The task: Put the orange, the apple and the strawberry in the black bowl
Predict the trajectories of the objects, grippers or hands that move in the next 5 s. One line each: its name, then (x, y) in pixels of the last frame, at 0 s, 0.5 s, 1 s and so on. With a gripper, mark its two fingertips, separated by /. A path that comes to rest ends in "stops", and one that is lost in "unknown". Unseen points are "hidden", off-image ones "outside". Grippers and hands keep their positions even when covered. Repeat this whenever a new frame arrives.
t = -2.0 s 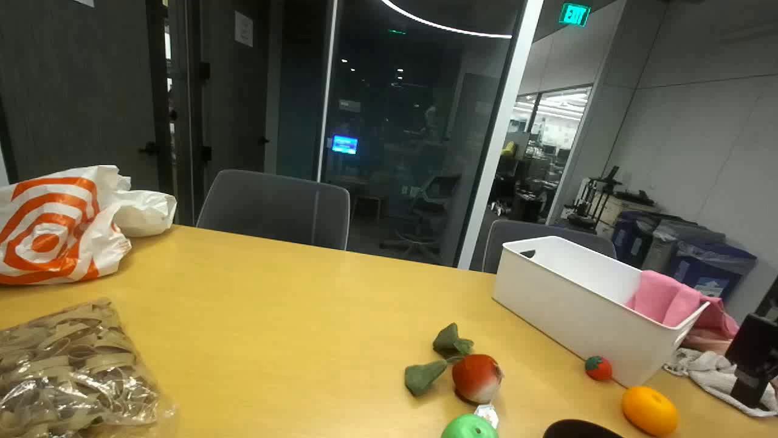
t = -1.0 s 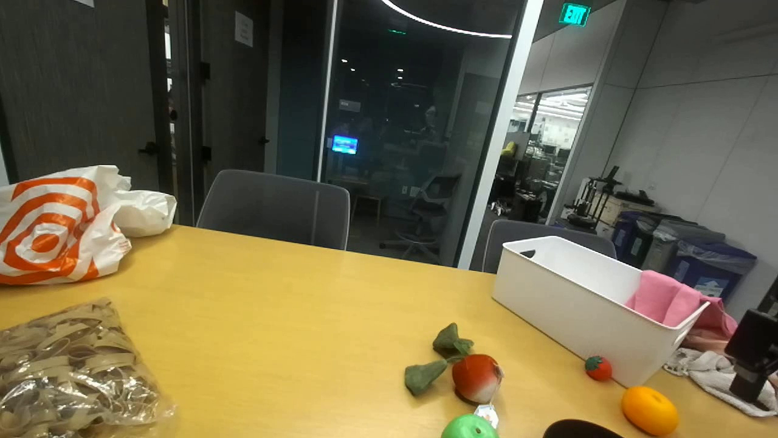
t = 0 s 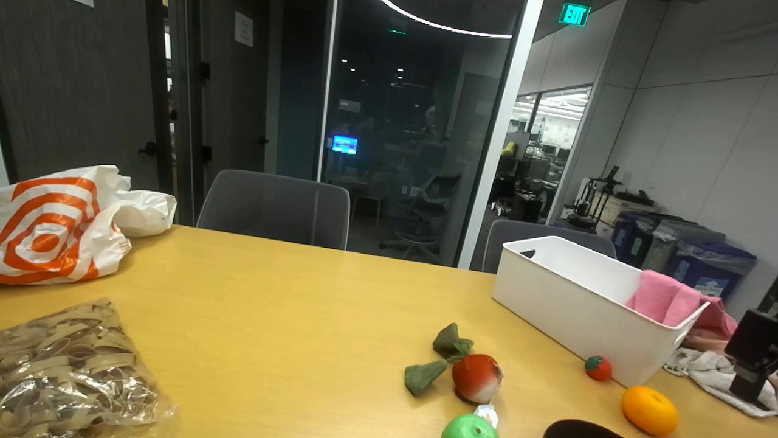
orange: (650, 410) (650, 410) (650, 410) (650, 410) (650, 410) (650, 410) (650, 410) (649, 410) (646, 408) (642, 402) (651, 393)
gripper: outside/(746, 399) outside/(746, 399) outside/(746, 399) outside/(746, 399) outside/(744, 403) (716, 405)/(667, 405) (690, 419)/(640, 422) (692, 419)/(638, 420) (669, 424)/(619, 422) (662, 419)/(618, 417) (666, 409)/(623, 405)

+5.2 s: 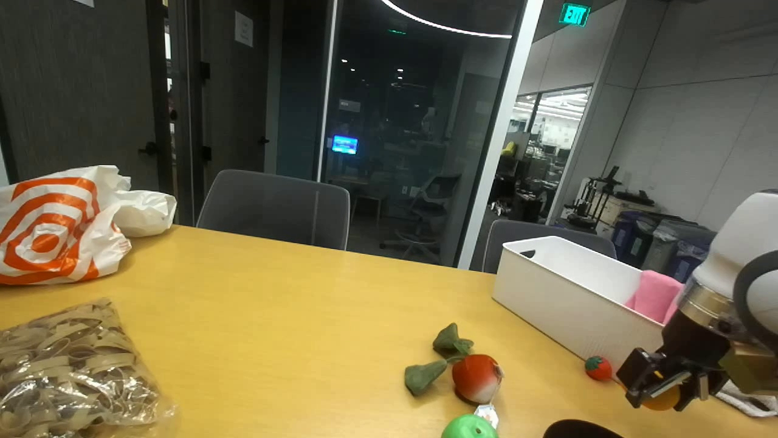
orange: (656, 389) (622, 405) (601, 415) hidden hidden hidden hidden hidden hidden hidden hidden
green apple: (469, 436) (469, 436) (469, 436) (469, 436) (469, 436) (468, 436) (475, 432) (504, 420) (533, 408) hidden hidden
gripper: (670, 406)/(631, 405) (644, 410)/(619, 425) outside outside (552, 395)/outside (492, 399)/outside (465, 417)/outside (464, 410)/outside (520, 384)/(514, 420) (627, 405)/(620, 435) (637, 432)/outside

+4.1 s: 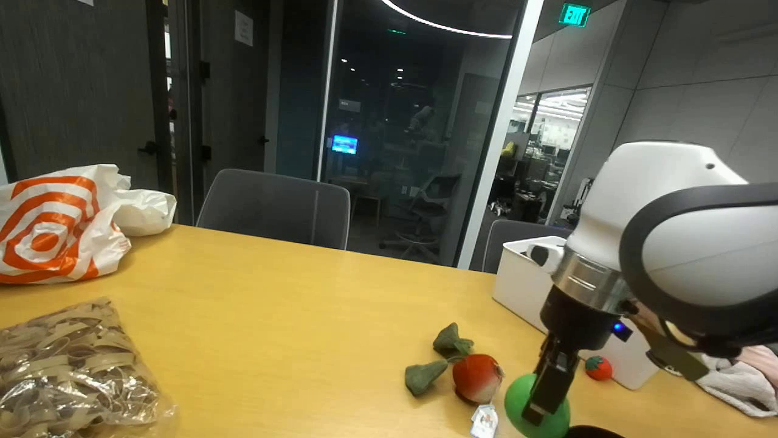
gripper: (535, 384)/(528, 418) (634, 409)/outside (638, 434)/outside (645, 415)/outside (629, 393)/(592, 397) (625, 394)/(576, 381) (612, 399)/(561, 374) (630, 387)/(580, 359) (633, 391)/(585, 362) (630, 391)/(582, 364) (625, 388)/(590, 369)

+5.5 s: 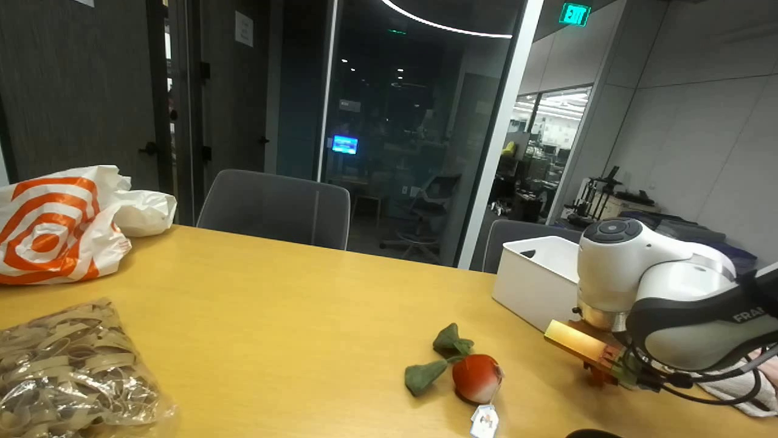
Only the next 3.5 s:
small red strawberry: (602, 371) (612, 377) (637, 389) hidden hidden hidden hidden hidden
gripper: (615, 380)/(589, 366) (617, 372)/(587, 359) (652, 414)/(617, 403) (704, 420)/(674, 415) outside outside outside outside

